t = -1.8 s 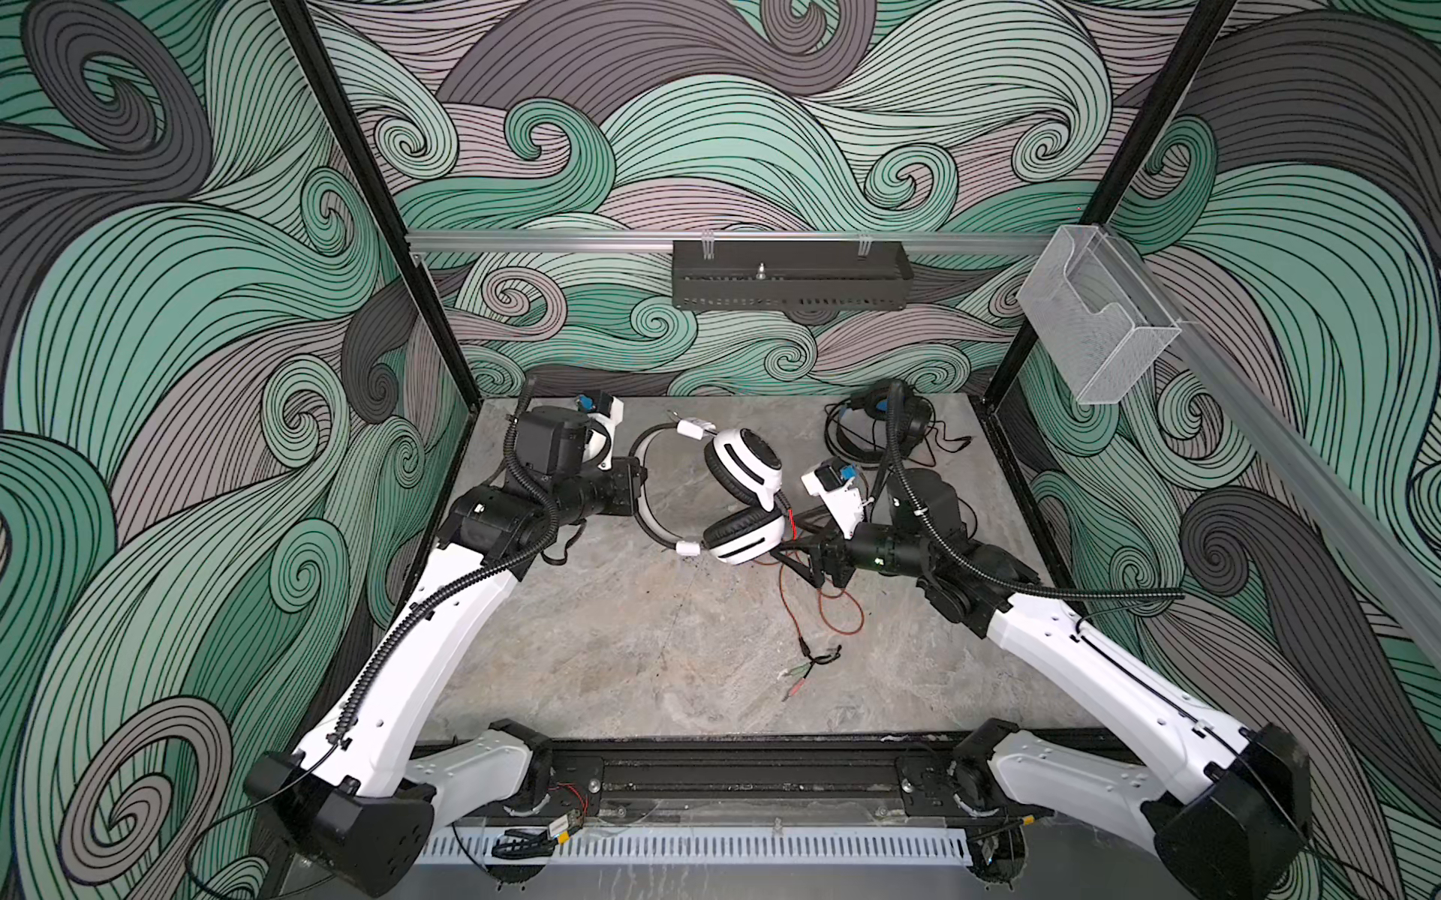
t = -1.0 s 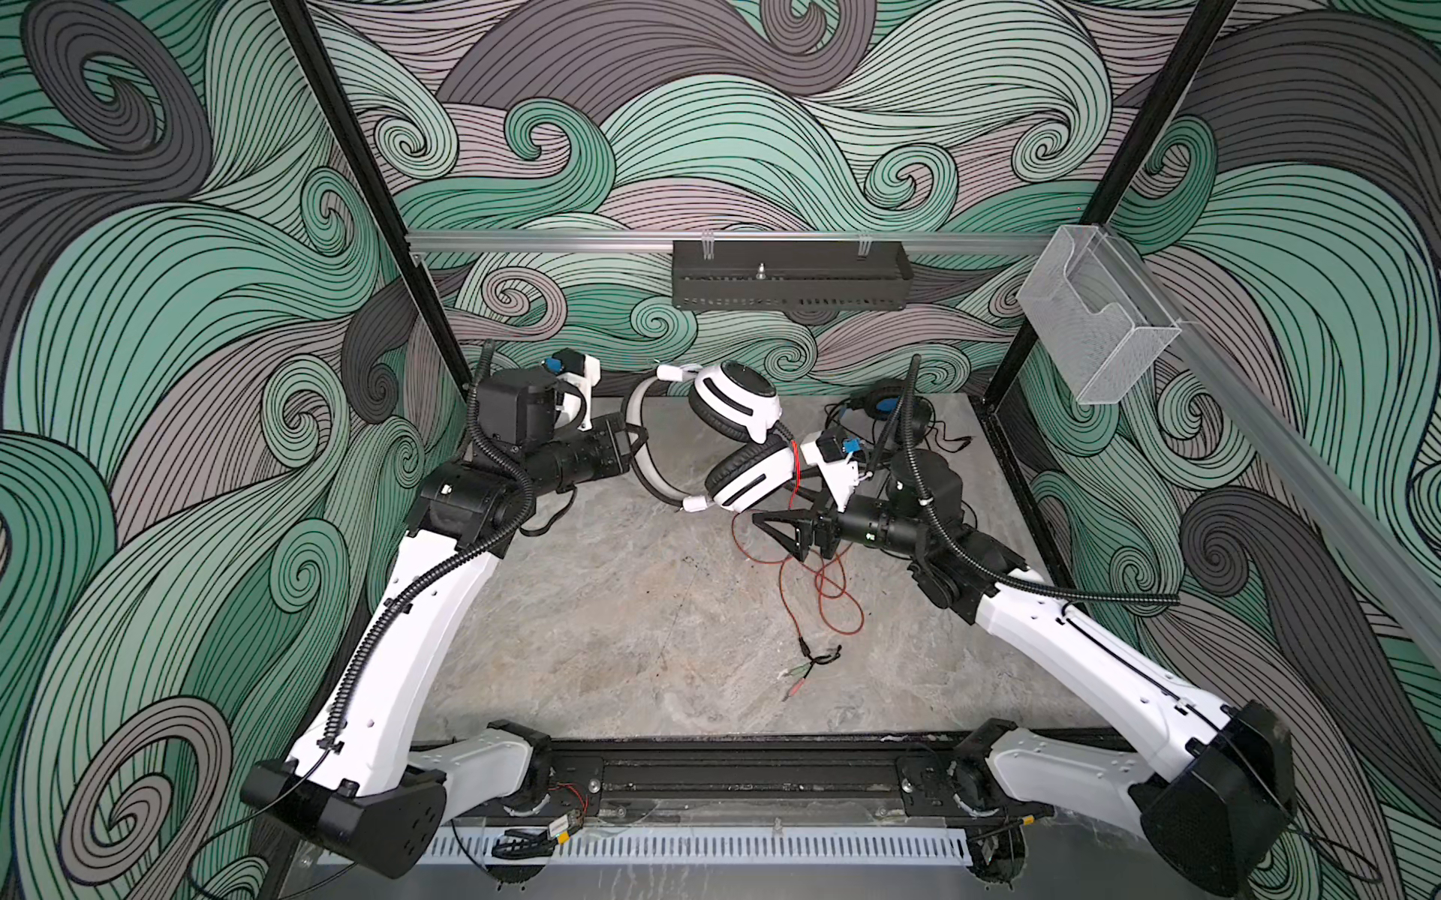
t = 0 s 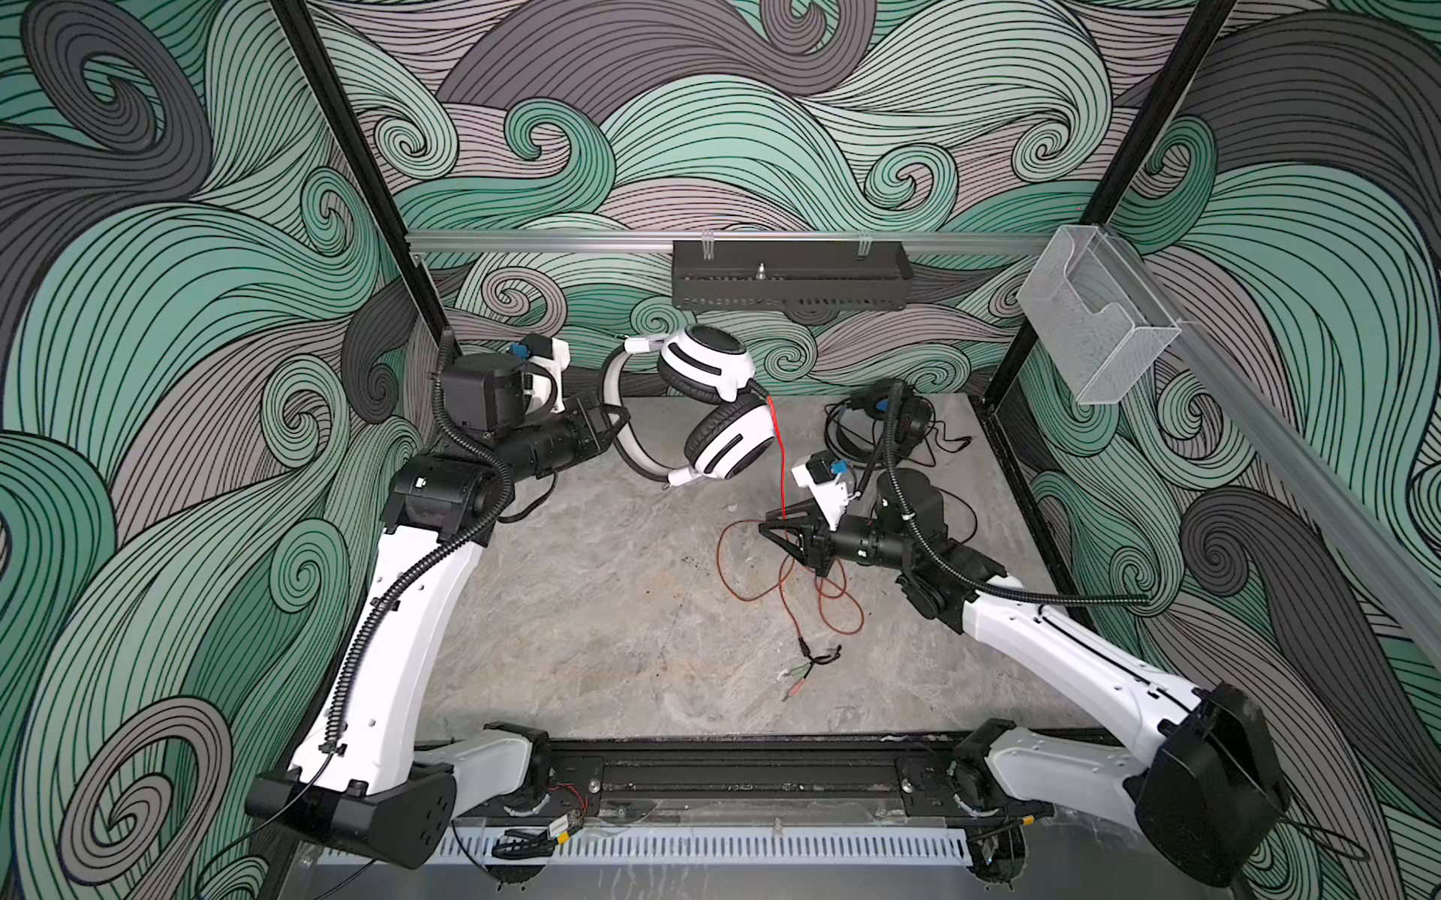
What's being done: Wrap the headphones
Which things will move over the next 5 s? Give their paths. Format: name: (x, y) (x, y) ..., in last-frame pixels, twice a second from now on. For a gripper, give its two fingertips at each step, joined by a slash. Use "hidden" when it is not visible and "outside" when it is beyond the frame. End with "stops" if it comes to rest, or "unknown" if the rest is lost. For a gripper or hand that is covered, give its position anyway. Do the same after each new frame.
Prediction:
white and black headphones: (694, 405) (675, 414) (663, 494) (707, 562) (727, 571) (748, 581) (756, 535) (760, 475) (761, 458) (761, 451) (763, 414)
red headphone cable: (793, 567) (793, 565) (807, 575) (811, 605) (803, 595) (794, 585) (793, 561) (793, 534) (793, 525) (793, 521) (788, 500)
robot's left gripper: (624, 416)/(626, 415) (597, 424)/(599, 423) (582, 483)/(585, 483) (641, 534)/(643, 535) (677, 547)/(679, 548) (688, 538)/(691, 539) (697, 492)/(699, 493) (681, 440)/(683, 440) (682, 439)/(684, 439) (683, 437)/(685, 436) (684, 409)/(686, 409)
robot's right gripper: (760, 528)/(767, 517) (790, 525)/(792, 524) (819, 499)/(820, 496) (760, 497)/(761, 494) (761, 489)/(762, 486) (774, 494)/(788, 468) (773, 490)/(799, 457) (742, 495)/(765, 468) (728, 499)/(745, 484) (715, 501)/(729, 493) (710, 524)/(717, 519)

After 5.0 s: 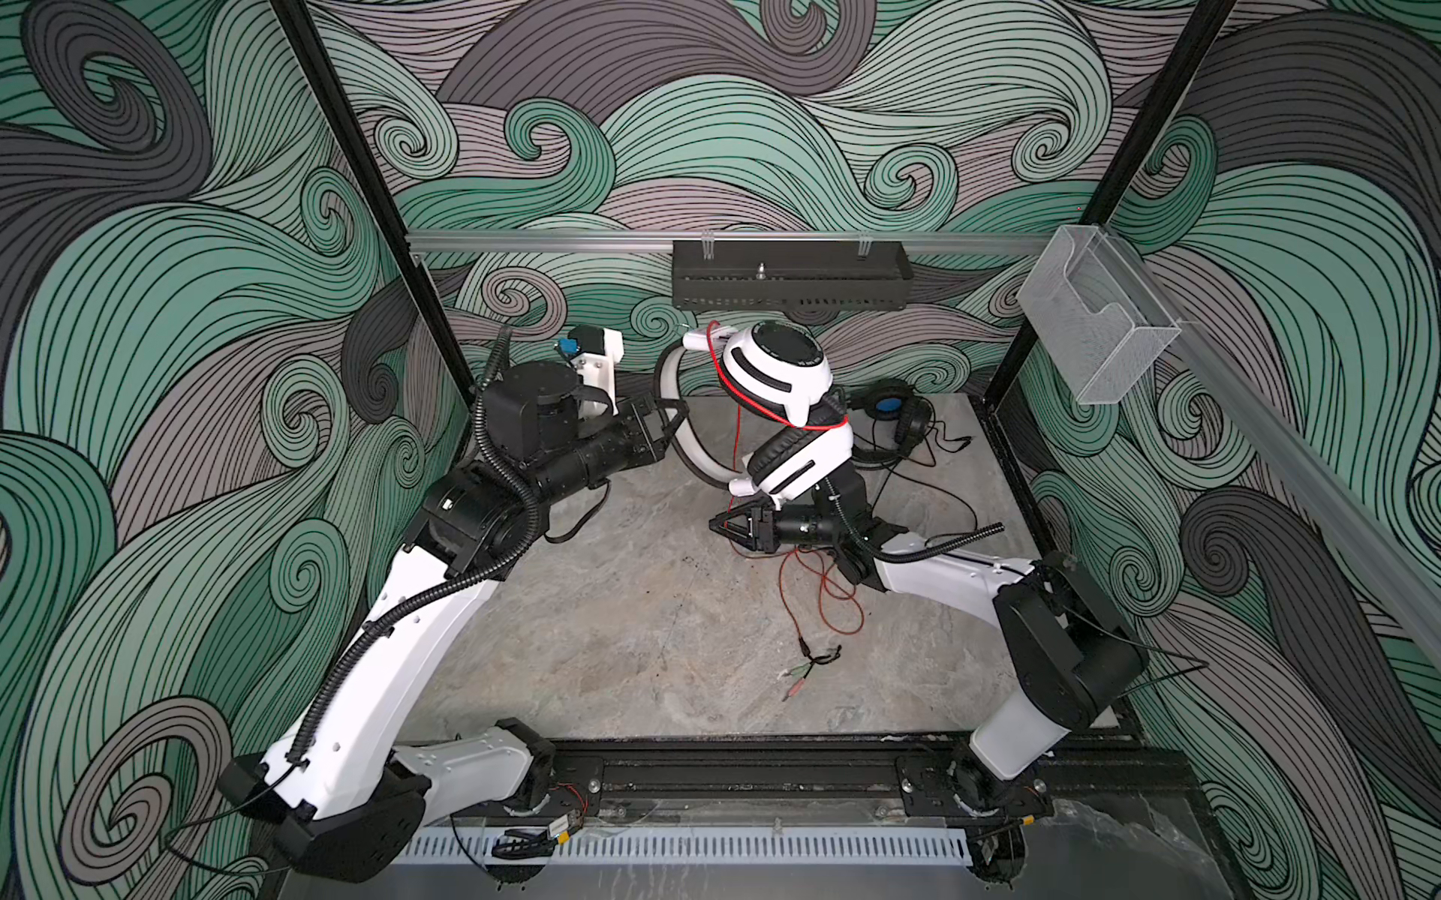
white and black headphones: (763, 414) (759, 403) (723, 387) (705, 410) (687, 433) (700, 522) (716, 612) (736, 623) (757, 578) (777, 533) (775, 511)
red headphone cable: (788, 500) (783, 493) (761, 481) (749, 503) (738, 524) (745, 569) (765, 612) (768, 607) (770, 577) (772, 547) (770, 529)
robot's left gripper: (684, 409)/(686, 409) (682, 403)/(685, 403) (648, 402)/(650, 401) (605, 413)/(606, 412) (600, 443)/(602, 442) (618, 500)/(621, 500) (652, 553)/(654, 554) (673, 556)/(675, 557) (686, 513)/(688, 514) (701, 469)/(703, 470) (690, 451)/(693, 452)
robot's right gripper: (710, 524)/(717, 519) (700, 530)/(708, 522) (705, 556)/(707, 554) (744, 604)/(745, 602) (759, 594)/(759, 591) (731, 557)/(731, 554) (753, 539)/(754, 537) (768, 530)/(772, 520) (747, 499)/(761, 478) (728, 530)/(740, 516) (751, 539)/(760, 525)

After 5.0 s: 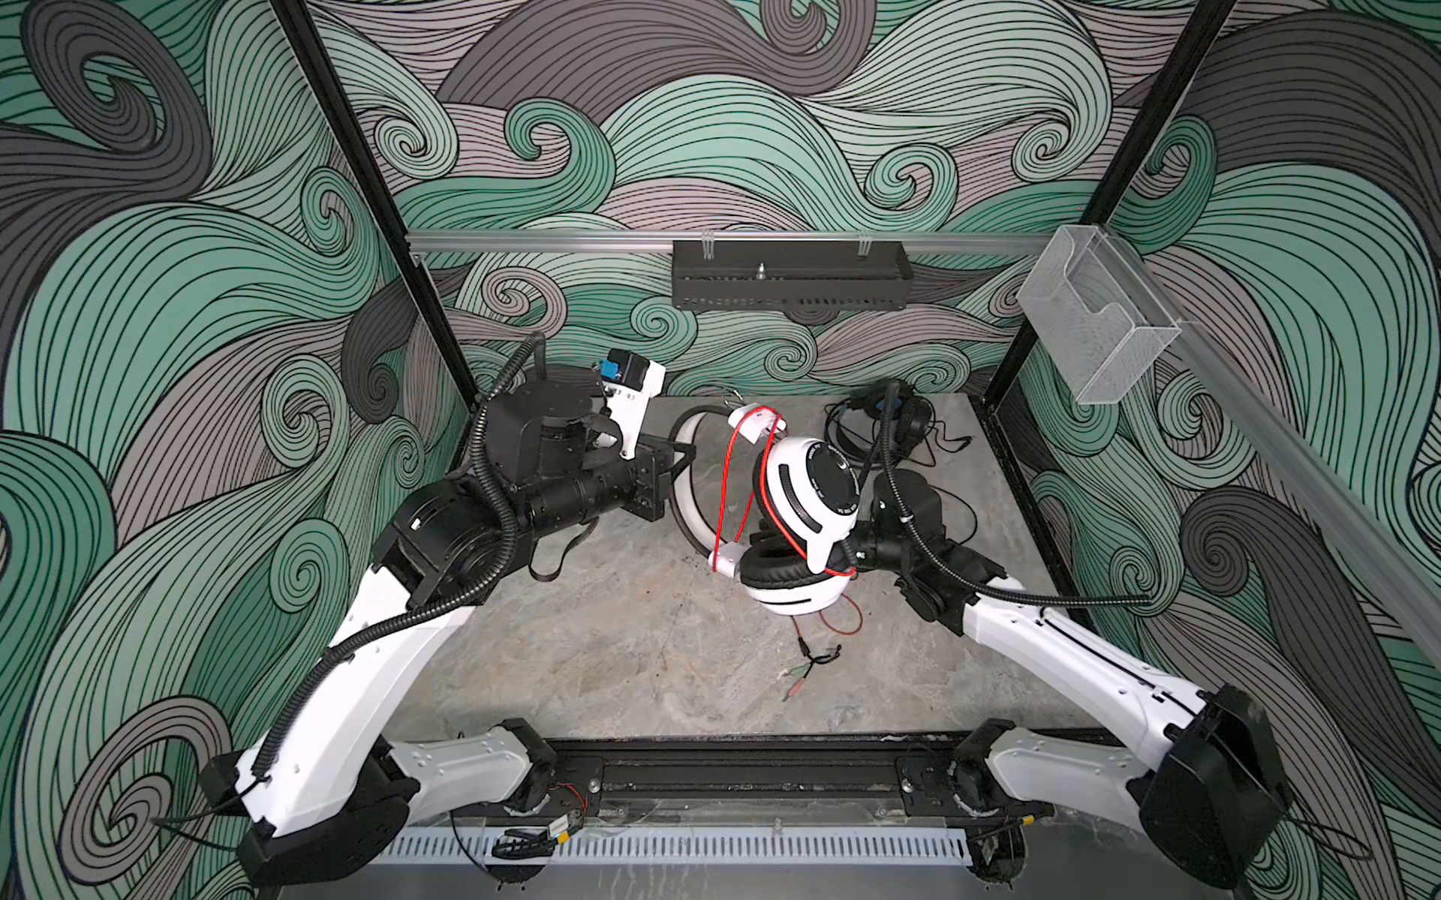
white and black headphones: (775, 511) (767, 464) (747, 406) (709, 349) (702, 479) (727, 587) (752, 595) (768, 549) (783, 490) (779, 445) (705, 355)
red headphone cable: (770, 529) (763, 493) (756, 466) (720, 450) (723, 538) (754, 587) (758, 585) (759, 544) (759, 493) (748, 452) (702, 403)
robot's left gripper: (690, 451)/(693, 452) (678, 428)/(680, 429) (649, 388)/(652, 387) (614, 367)/(617, 366) (623, 467)/(626, 467) (659, 535)/(662, 536) (691, 534)/(693, 536) (709, 476)/(711, 477) (712, 436)/(714, 437) (694, 397)/(696, 397) (609, 361)/(612, 360)
robot's right gripper: (751, 539)/(760, 525) (758, 564)/(763, 558) (771, 579)/(772, 578) (749, 609)/(750, 607) (720, 583)/(720, 581) (768, 486)/(769, 483) (782, 494)/(786, 489) (764, 498)/(777, 482) (745, 522)/(755, 510) (745, 554)/(746, 553) (740, 592)/(741, 590)

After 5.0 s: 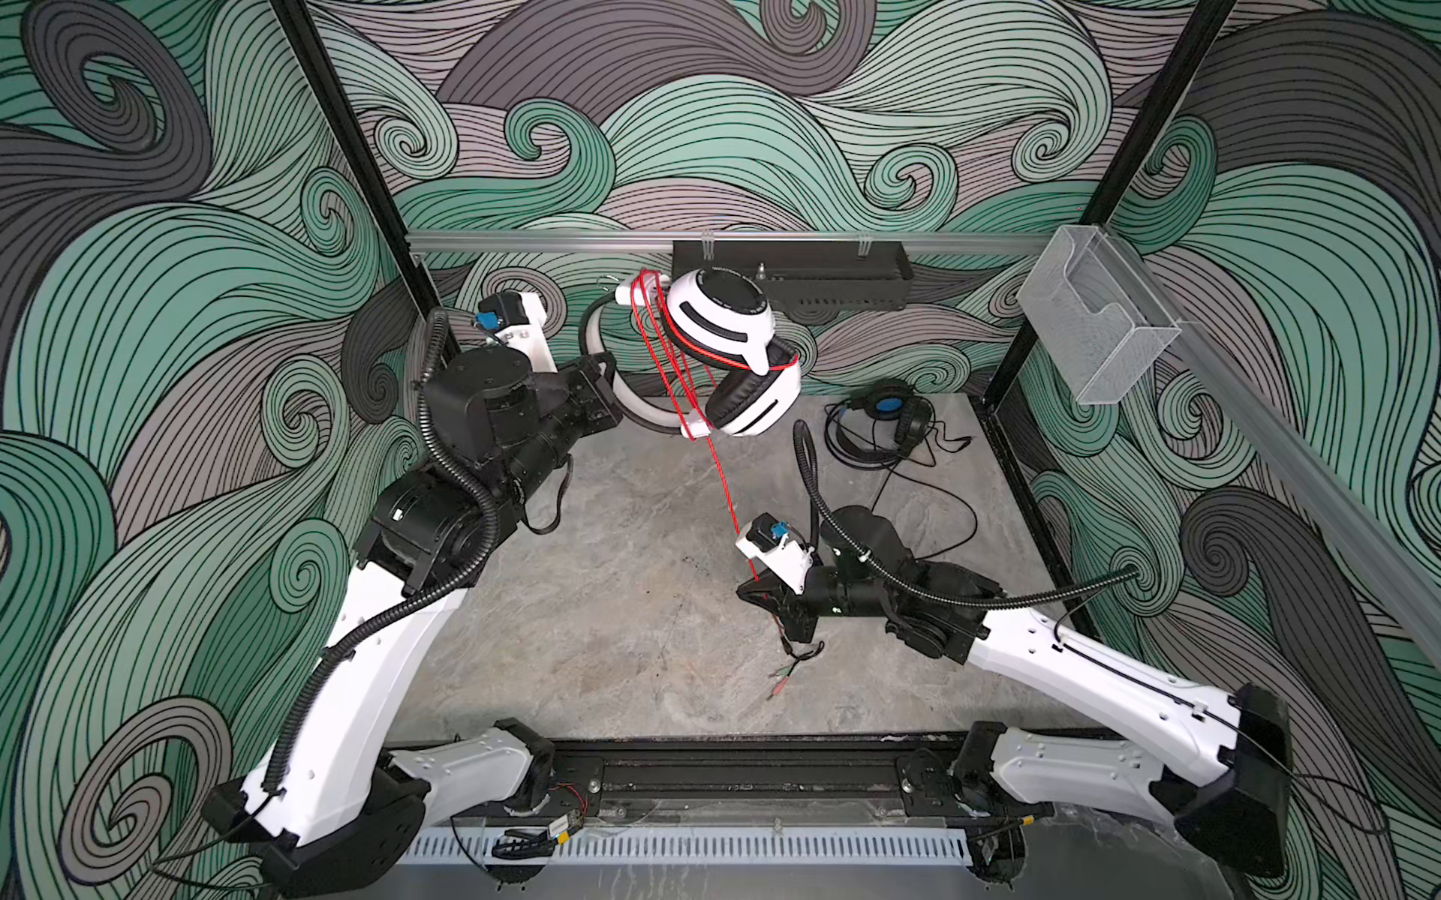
white and black headphones: (705, 355) (696, 448) (711, 529) (727, 582) (742, 592) (761, 572) (773, 518) (778, 475) (779, 450) (755, 404) (724, 387)
red headphone cable: (702, 403) (702, 477) (718, 544) (732, 587) (743, 591) (749, 570) (753, 520) (751, 480) (744, 455) (726, 421) (713, 419)
robot's left gripper: (610, 361)/(612, 360) (607, 442)/(610, 442) (633, 503)/(636, 504) (670, 547)/(671, 548) (679, 546)/(681, 547) (698, 509)/(699, 511) (702, 457)/(704, 458) (696, 427)/(699, 428) (697, 404)/(699, 404) (681, 385)/(683, 385) (628, 359)/(630, 359)
robot's right gripper: (740, 592)/(741, 590) (738, 579)/(739, 576) (731, 543)/(732, 541) (765, 507)/(765, 505) (768, 515)/(769, 512) (770, 507)/(776, 500) (758, 509)/(769, 496) (754, 532)/(763, 519) (736, 557)/(741, 551) (743, 569)/(744, 567) (736, 623)/(736, 621)

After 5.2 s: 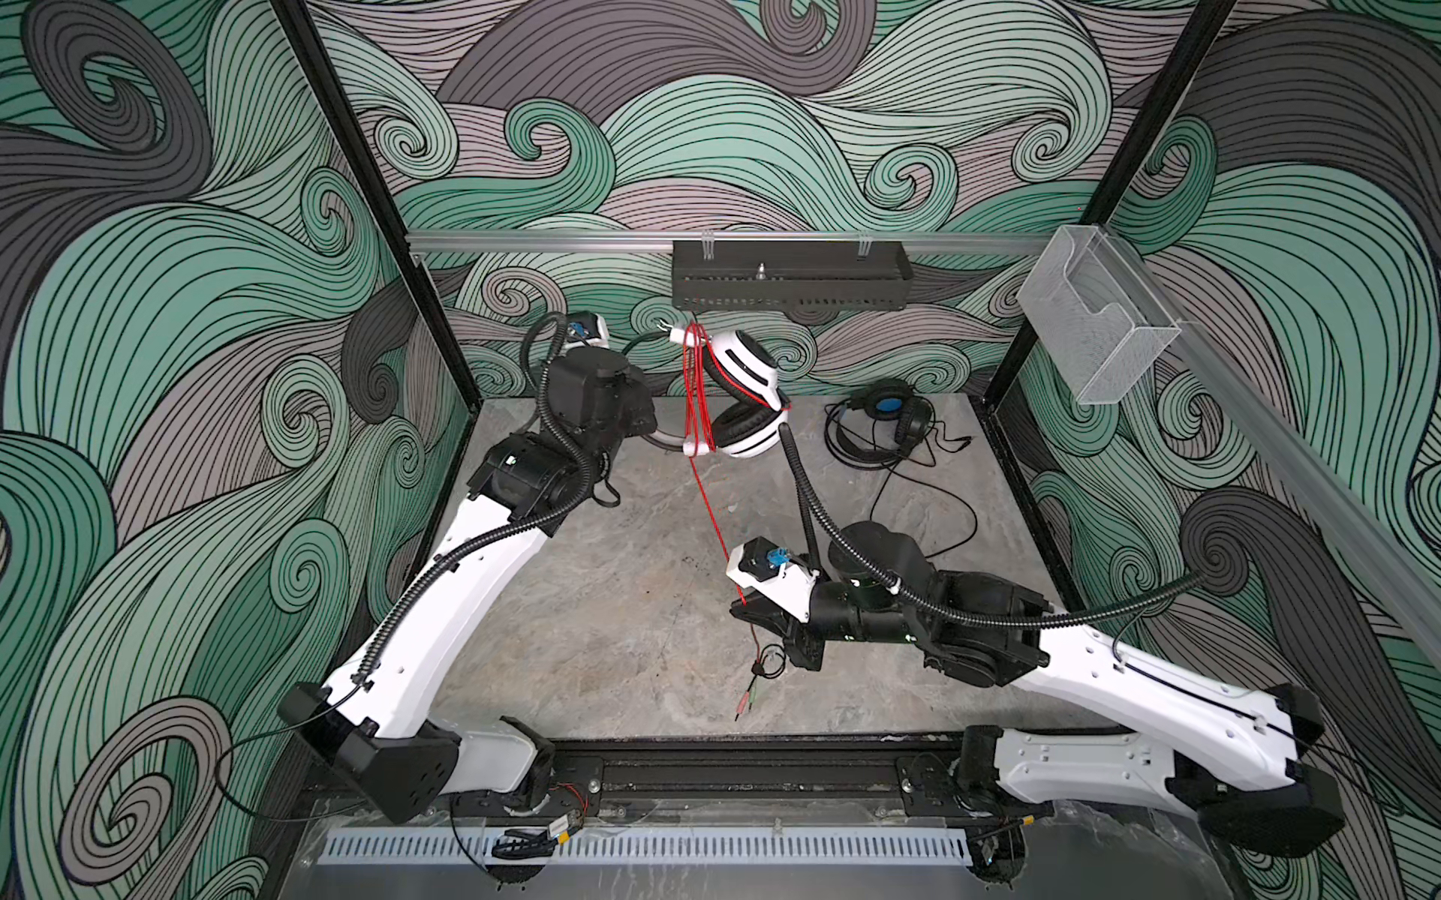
white and black headphones: (714, 394) (709, 506) (723, 564) (738, 578) (750, 574) (761, 542) (768, 520) (770, 508) (770, 502) (770, 496) (770, 487)
red headphone cable: (712, 430) (709, 518) (718, 556) (727, 563) (729, 556) (739, 526) (741, 502) (739, 490) (739, 484) (739, 478) (737, 469)
robot's left gripper: (622, 383)/(625, 382) (626, 479)/(628, 480) (653, 519)/(655, 521) (669, 512)/(671, 514) (683, 489)/(685, 490) (691, 467)/(692, 469) (691, 453)/(693, 454) (692, 446)/(694, 447) (693, 439)/(695, 440) stops
robot's right gripper: (733, 613)/(733, 610) (738, 530)/(739, 527) (760, 490)/(760, 488) (768, 491)/(769, 488) (771, 495)/(779, 480) (754, 517)/(763, 498) (766, 538)/(779, 508) (787, 559)/(809, 512) (769, 561)/(794, 512) (750, 543)/(776, 497) (740, 525)/(761, 485)

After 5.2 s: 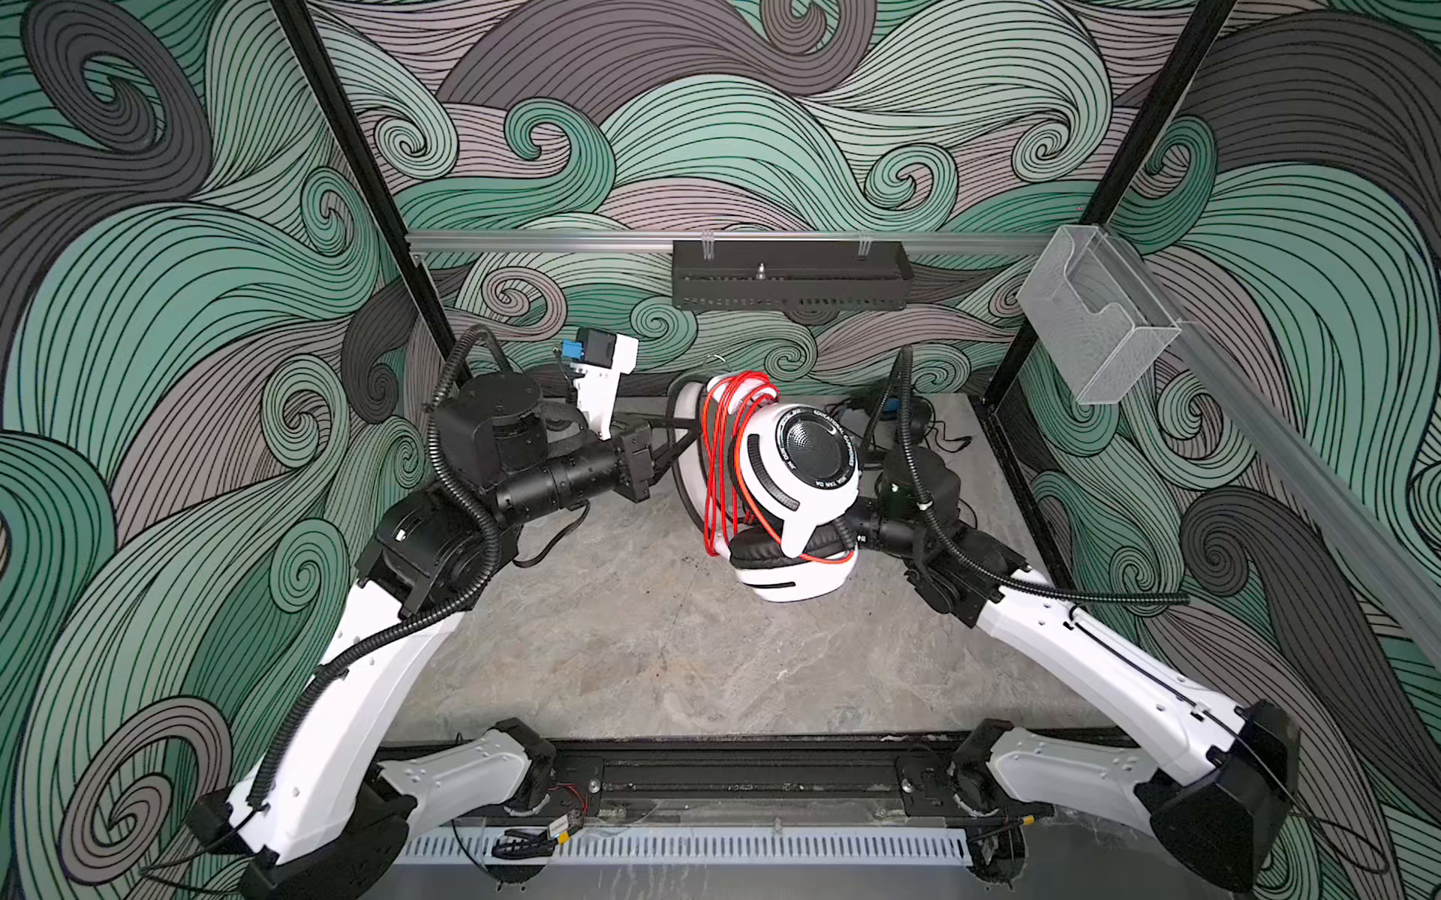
white and black headphones: (770, 484) (772, 477) (774, 474) (775, 466) (757, 412) (745, 382) (756, 389) (769, 391) (783, 397) (794, 398) (802, 398)
red headphone cable: (736, 466) (739, 461) (740, 460) (739, 452) (718, 405) (718, 394) (721, 391) (729, 393) (739, 394) (746, 393) (752, 391)
robot's left gripper: (696, 426)/(698, 427) (700, 427)/(702, 427) (704, 426)/(706, 427) (704, 424)/(705, 424) (677, 392)/(678, 392) (666, 384)/(668, 383) (678, 388)/(679, 387) (700, 381)/(702, 380) (716, 388)/(717, 387) (725, 388)/(726, 387) (745, 390)/(746, 389)
robot's right gripper: (736, 521)/(757, 481) (735, 510)/(754, 474) (730, 504)/(747, 475) (739, 485)/(744, 478) (749, 519)/(750, 517) (752, 578)/(753, 574) (771, 575)/(791, 540) (762, 518)/(799, 462) (743, 489)/(777, 429) (725, 472)/(761, 414) (702, 451)/(724, 410)

